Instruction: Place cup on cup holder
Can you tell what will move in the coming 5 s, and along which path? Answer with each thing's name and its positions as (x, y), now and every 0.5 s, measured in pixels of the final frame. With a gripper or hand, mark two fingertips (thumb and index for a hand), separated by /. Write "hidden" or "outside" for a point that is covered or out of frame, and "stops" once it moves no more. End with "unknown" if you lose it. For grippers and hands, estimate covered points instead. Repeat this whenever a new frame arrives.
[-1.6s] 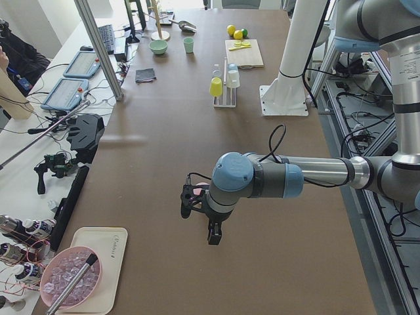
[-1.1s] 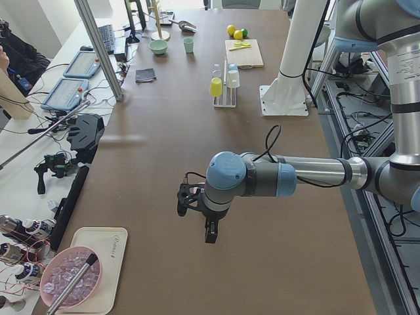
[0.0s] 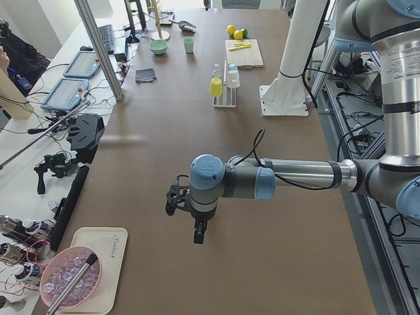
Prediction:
hand on the right: (5, 54)/(1, 47) (18, 59)/(15, 55) (31, 63)/(29, 63) (45, 68)/(43, 72) outside outside outside outside outside outside (18, 67)/(15, 74)
robot's left gripper: (199, 239)/(203, 214) (182, 229)/(192, 209) (155, 208)/(174, 197) (150, 183)/(172, 182) (173, 172)/(194, 173) (188, 177)/(207, 177) (192, 182)/(211, 182) (191, 187)/(211, 188) (193, 195)/(212, 197) (194, 202)/(213, 203) (193, 204)/(212, 206)
robot's right gripper: (208, 13)/(209, 8) (208, 13)/(208, 8) (205, 12)/(205, 7) (202, 10)/(201, 4) (200, 10)/(199, 4) (196, 14)/(194, 8) (193, 18)/(191, 11) (190, 25)/(187, 16) (191, 30)/(186, 21) (193, 32)/(185, 24) (191, 35)/(182, 29)

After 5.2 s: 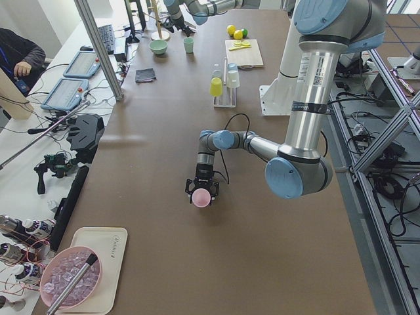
pink cup: (201, 197) (195, 193) (189, 188) (183, 172) (177, 156) (176, 140) (184, 121) (192, 102) hidden hidden hidden
robot's left gripper: (191, 204)/(209, 206) (188, 203)/(203, 205) (180, 194)/(195, 196) (168, 168)/(183, 171) (164, 153)/(179, 157) (164, 142)/(177, 146) (173, 133)/(186, 134) (186, 105)/(199, 105) (201, 71)/(213, 71) (220, 57)/(232, 58) (229, 58)/(241, 60)
robot's right gripper: (190, 38)/(181, 32) (192, 42)/(182, 37) (191, 43)/(181, 38) (192, 45)/(181, 42) (192, 45)/(181, 44) (192, 46)/(180, 45) (192, 46)/(181, 47) (194, 46)/(183, 46) (196, 45)/(185, 46) stops

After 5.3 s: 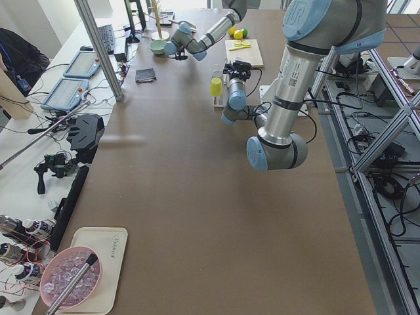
green cup: hidden hidden (179, 43) (179, 42) (178, 42) (178, 41) (177, 40) (181, 43) (192, 49) (198, 48) (202, 49)
hand on the right: outside outside (27, 63)/(26, 70) (17, 52)/(13, 56) (10, 45)/(6, 49) (7, 45)/(3, 49) (4, 45)/(1, 50) stops
robot's left gripper: (231, 62)/(242, 65) (233, 67)/(244, 70) (234, 69)/(245, 72) (234, 69)/(245, 72) (231, 68)/(245, 72) (228, 67)/(242, 70) (214, 69)/(230, 73) (194, 93)/(210, 94) (176, 128)/(192, 127) (166, 164)/(181, 156) (173, 207)/(183, 189)
robot's right gripper: (193, 41)/(184, 42) (189, 38)/(180, 38) (183, 43)/(174, 41) (185, 41)/(176, 39) (185, 44)/(177, 41) (184, 43)/(176, 41) (184, 40)/(176, 39) (187, 46)/(178, 44) (199, 50)/(189, 48) (205, 50)/(195, 49) (209, 51)/(199, 49)

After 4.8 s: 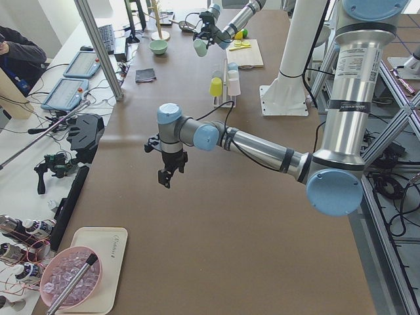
green cup: (200, 47) (203, 50) (206, 53) (210, 57) (212, 59) (214, 60) (215, 60) (215, 59) (215, 66) stops
robot's left gripper: (168, 187)/(181, 174) (187, 227)/(192, 204) (198, 238)/(200, 213) (197, 237)/(200, 212) (197, 238)/(200, 213) (198, 240)/(201, 215) (198, 241)/(200, 216) stops
robot's right gripper: (207, 49)/(197, 47) (211, 53)/(200, 51) (213, 55)/(203, 53) (217, 58)/(206, 56) (219, 60)/(208, 58) (220, 61)/(210, 60) (221, 61)/(210, 60) (223, 61)/(210, 59) (223, 60)/(209, 58) (220, 57)/(206, 55) (213, 52)/(200, 51)

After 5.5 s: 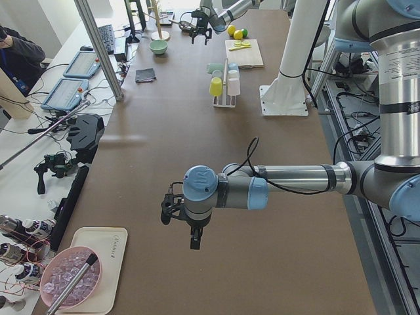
hand on the right: (6, 37)/(1, 39) (7, 36)/(2, 39) (8, 35)/(3, 38) (9, 36)/(3, 40) (7, 44)/(1, 49) (7, 44)/(1, 48) (7, 43)/(1, 47) (6, 44)/(1, 46) (6, 49)/(1, 47) stops
robot's right gripper: (205, 46)/(194, 45) (196, 39)/(187, 36) (190, 25)/(187, 21) (194, 14)/(195, 10) (201, 8)/(204, 3) (204, 6)/(207, 1) (204, 5)/outside stops

